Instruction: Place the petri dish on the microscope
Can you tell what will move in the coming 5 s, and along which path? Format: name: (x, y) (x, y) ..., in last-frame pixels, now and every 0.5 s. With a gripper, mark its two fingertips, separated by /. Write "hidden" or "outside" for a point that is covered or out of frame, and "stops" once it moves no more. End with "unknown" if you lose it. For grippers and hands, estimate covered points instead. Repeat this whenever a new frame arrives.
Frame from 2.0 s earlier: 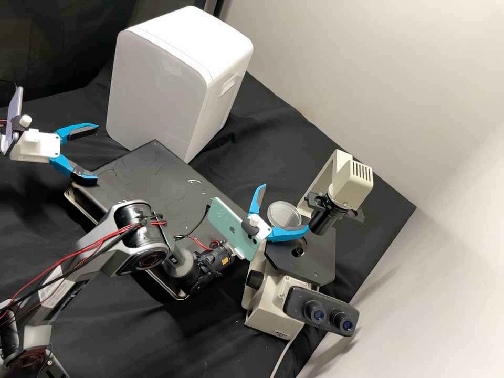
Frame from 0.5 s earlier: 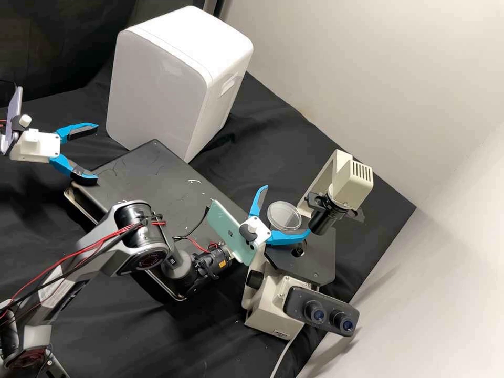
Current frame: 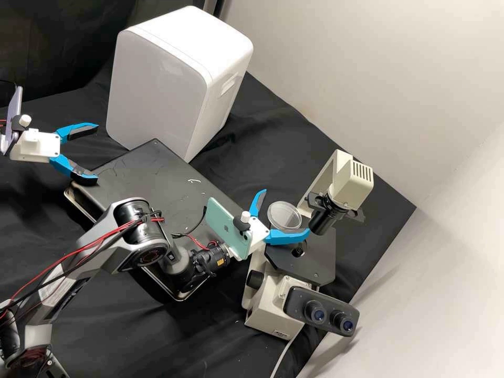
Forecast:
right gripper: (266, 189)/(310, 230) (266, 189)/(310, 230) (266, 193)/(310, 229) (266, 194)/(310, 229) (269, 188)/(310, 233) (272, 184)/(311, 235) (271, 185)/(311, 235) (267, 186)/(311, 234) (264, 189)/(310, 237) (267, 198)/(308, 248) (269, 206)/(306, 259)

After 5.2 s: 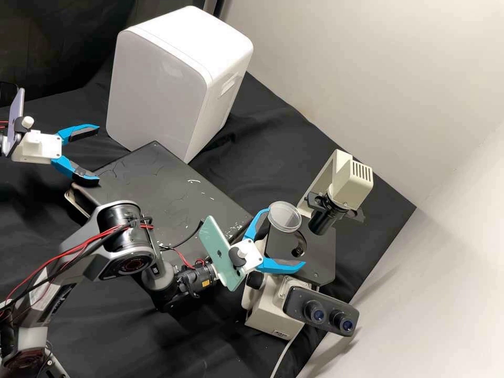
right gripper: (270, 209)/(306, 263) (263, 211)/(298, 268) (257, 213)/(290, 272) (250, 217)/(282, 276) (243, 220)/(274, 279) (236, 206)/(270, 264) (229, 193)/(265, 249) (223, 179)/(262, 233) (219, 165)/(260, 215) (216, 152)/(258, 196) (217, 149)/(260, 191)

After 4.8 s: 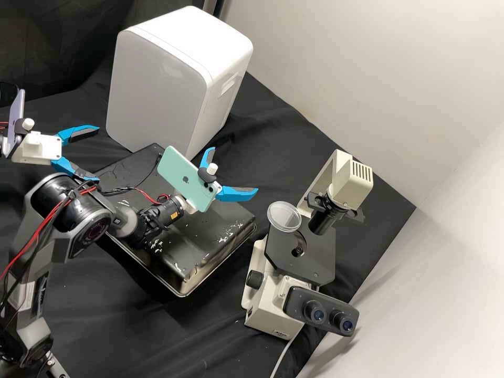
clear plastic petri dish: (284, 217) (284, 217) (285, 217) (289, 220) (289, 220) (289, 220) (291, 222) (299, 228) stops
right gripper: (216, 147)/(258, 190) (219, 151)/(262, 192) (231, 164)/(271, 206) (234, 169)/(274, 210) (233, 172)/(272, 213) (234, 162)/(274, 203) (241, 162)/(281, 203) (250, 169)/(290, 210) (250, 171)/(293, 211) (250, 171)/(293, 211) (250, 167)/(293, 207)

